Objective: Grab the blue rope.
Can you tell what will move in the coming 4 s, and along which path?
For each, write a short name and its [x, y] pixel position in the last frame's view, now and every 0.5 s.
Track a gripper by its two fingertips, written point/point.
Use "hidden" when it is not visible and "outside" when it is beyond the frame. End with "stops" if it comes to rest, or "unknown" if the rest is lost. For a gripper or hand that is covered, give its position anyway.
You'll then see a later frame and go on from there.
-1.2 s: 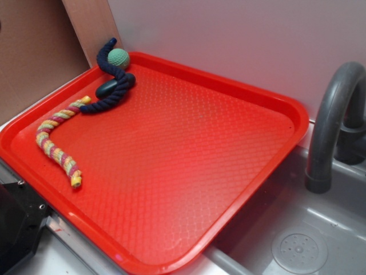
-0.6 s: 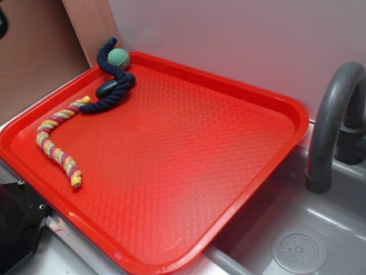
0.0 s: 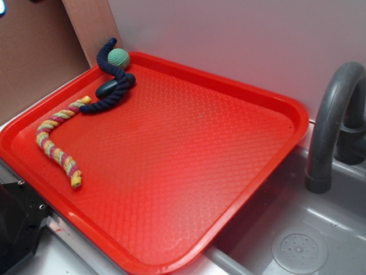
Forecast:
dark blue rope: [116, 78] [116, 78] [116, 78] [119, 80] [123, 81] [125, 83] [125, 72] [102, 52] [81, 44]
mint green ball: [118, 59] [118, 59] [118, 59] [121, 59] [124, 58] [126, 58] [126, 58] [122, 59] [120, 59]
dark green toy cucumber: [115, 86] [115, 86] [115, 86] [116, 86] [116, 86] [120, 87] [124, 87] stops
black robot gripper: outside [33, 19]/[69, 5] [59, 46]/[91, 32] [80, 57]/[108, 43] [102, 67]/[124, 55] [114, 70]/[130, 62] [112, 52]/[124, 48] [89, 20]/[106, 18] [73, 6]/[91, 5]

